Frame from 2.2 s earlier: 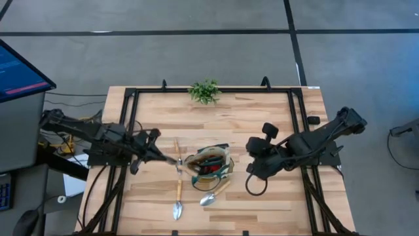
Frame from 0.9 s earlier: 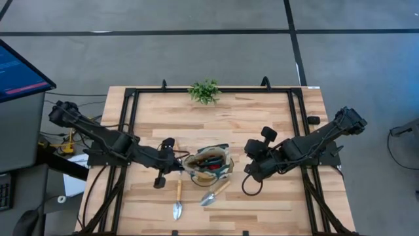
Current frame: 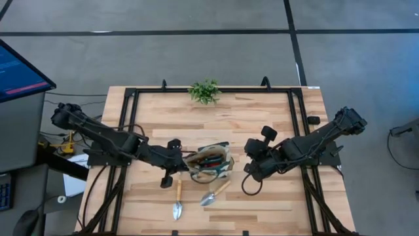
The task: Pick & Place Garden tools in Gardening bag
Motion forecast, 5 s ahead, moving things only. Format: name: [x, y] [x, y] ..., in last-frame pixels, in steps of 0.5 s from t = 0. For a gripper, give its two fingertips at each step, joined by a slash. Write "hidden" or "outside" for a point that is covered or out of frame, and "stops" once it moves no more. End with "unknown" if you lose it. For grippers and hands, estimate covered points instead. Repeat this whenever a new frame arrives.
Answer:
wooden-handled garden tool: [200, 172] [194, 171] [195, 172] [194, 173] [190, 170] [192, 172] [197, 174] [202, 176] [204, 177] stops
robot's left gripper: [189, 169]/[189, 169] [183, 166]/[183, 167] [183, 166]/[183, 166] [182, 168]/[182, 168] [172, 165]/[172, 165] [177, 169]/[177, 169] [183, 170]/[183, 170] [192, 173]/[192, 173] [195, 173]/[195, 173] [198, 172]/[197, 175] [201, 169]/[199, 176]

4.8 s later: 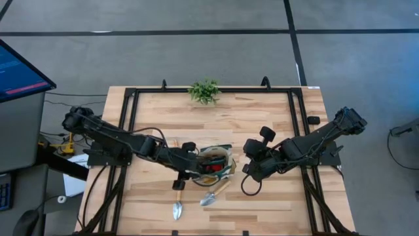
robot's left gripper: [201, 170]/[199, 176] [195, 159]/[194, 166] [171, 158]/[171, 158] [165, 160]/[165, 160] [165, 160]/[165, 160] [165, 160]/[165, 160] [165, 160]/[165, 160] [165, 160]/[165, 160] [170, 176]/[170, 176] [188, 200]/[188, 200] [198, 205]/[198, 205]
robot's right gripper: [244, 146]/[244, 146] [245, 147]/[245, 147] [237, 170]/[237, 170] [230, 188]/[230, 188] [222, 193]/[222, 193] [234, 207]/[234, 207] [224, 192]/[224, 192] [223, 195]/[223, 195] [222, 189]/[222, 189] [235, 191]/[235, 191] [241, 179]/[241, 179]

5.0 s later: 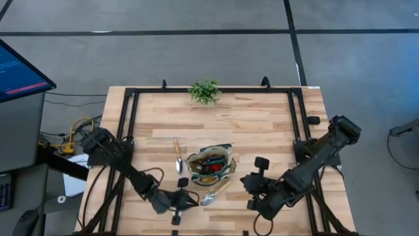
wooden-handled garden tool: [206, 180] [206, 180] [206, 179] [207, 178] hidden hidden hidden [209, 159] [208, 154] [208, 149] [208, 149]
green and beige gardening bag: [211, 165] [211, 165] [211, 164] [212, 161] [215, 155] [218, 149] [218, 147] [218, 146] [218, 144] stops
robot's left gripper: [198, 205]/[198, 205] [202, 208]/[202, 209] [204, 202]/[204, 202] [209, 189]/[209, 190] [212, 173]/[212, 173] [214, 164]/[214, 164] [214, 155]/[214, 155] [213, 181]/[213, 181] [209, 190]/[209, 190] [206, 172]/[206, 172] [191, 193]/[191, 193]

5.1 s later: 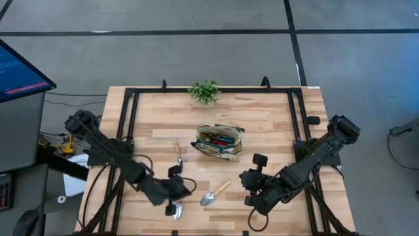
wide trowel with wooden handle: [215, 194] [215, 194] [216, 194] [219, 188] [221, 181] [221, 178] stops
robot's left gripper: [191, 193]/[191, 193] [201, 202]/[201, 202] [205, 203]/[205, 203] [210, 200]/[210, 200] [214, 188]/[214, 188] [213, 182]/[213, 182] [209, 181]/[209, 181] [188, 173]/[188, 173] [184, 170]/[184, 170] [182, 166]/[182, 166] [182, 163]/[182, 164]
robot's right gripper: [240, 175]/[240, 175] [236, 179]/[236, 179] [234, 180]/[234, 180] [234, 179]/[234, 179] [234, 193]/[234, 193] [235, 194]/[235, 194] [236, 189]/[236, 189] [236, 183]/[236, 183] [232, 166]/[232, 166] [233, 164]/[233, 164] [235, 179]/[236, 173]

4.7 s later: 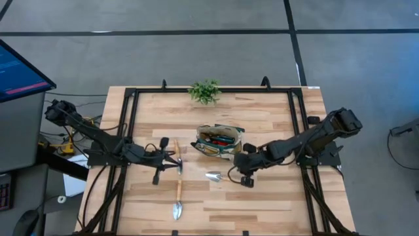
wide trowel with wooden handle: [222, 178] [222, 178] [222, 179] [224, 180] [228, 180] [230, 180] [233, 181] [238, 182] [243, 183] stops
robot's right gripper: [237, 170]/[238, 168] [230, 183]/[231, 175] [225, 184]/[226, 179] [232, 186]/[233, 181] [238, 192]/[240, 187] [240, 188]/[242, 184] [244, 183]/[246, 180] [257, 187]/[258, 183] [257, 188]/[258, 183] [251, 184]/[253, 177] [244, 185]/[246, 178]

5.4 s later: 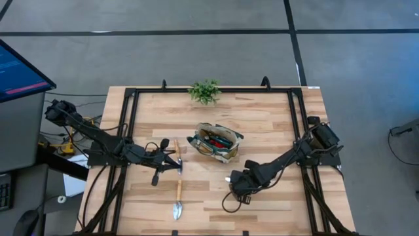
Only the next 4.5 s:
wide trowel with wooden handle: [243, 183] [242, 180] [239, 173] [236, 160] [234, 150] [232, 148] [230, 147] [229, 146] [226, 145] [225, 144]
robot's right gripper: [242, 186]/[244, 180] [243, 184]/[243, 182] [238, 175]/[239, 173] [235, 158]/[237, 156] [233, 150]/[235, 148] [232, 145]/[234, 144] [230, 144]/[233, 143] [227, 144]/[229, 142] [221, 146]/[228, 141] [223, 148]/[228, 144]

